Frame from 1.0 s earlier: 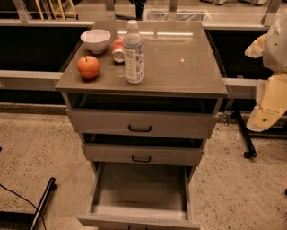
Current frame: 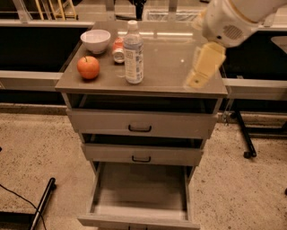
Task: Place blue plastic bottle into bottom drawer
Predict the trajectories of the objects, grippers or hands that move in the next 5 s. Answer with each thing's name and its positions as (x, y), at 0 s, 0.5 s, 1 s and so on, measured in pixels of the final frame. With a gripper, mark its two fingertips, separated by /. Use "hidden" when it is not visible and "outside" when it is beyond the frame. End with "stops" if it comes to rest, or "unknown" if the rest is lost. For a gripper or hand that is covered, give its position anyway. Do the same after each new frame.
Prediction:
clear plastic bottle with white cap: (134, 55) (134, 55) (134, 55) (134, 55) (134, 55) (134, 55) (134, 55) (133, 55) (131, 55) (134, 59) (138, 68)
robot gripper with yellow fingers: (189, 86)/(193, 25) (143, 76)/(157, 18) (112, 66)/(133, 16) (102, 58)/(128, 15) (105, 52)/(130, 17) (108, 49)/(130, 20) (108, 50)/(129, 23) (111, 56)/(128, 32) (116, 53)/(126, 37) (122, 57)/(132, 41) (127, 69)/(136, 50)

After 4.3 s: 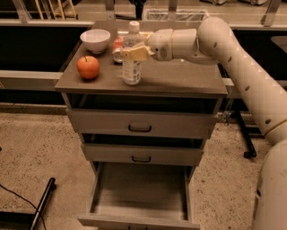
clear plastic bottle with white cap: (132, 56) (136, 65) (141, 74) (141, 92) (142, 125) (141, 128) (136, 145) (130, 170) (127, 178) (113, 177) (104, 186)
robot gripper with yellow fingers: (121, 53)/(130, 38) (125, 65)/(134, 47) (129, 76)/(139, 55) (131, 96)/(137, 75) (133, 130)/(135, 112) (131, 132)/(134, 114) (127, 151)/(131, 133) (121, 178)/(126, 160) (118, 186)/(124, 168) (105, 185)/(110, 168) (96, 193)/(100, 178)

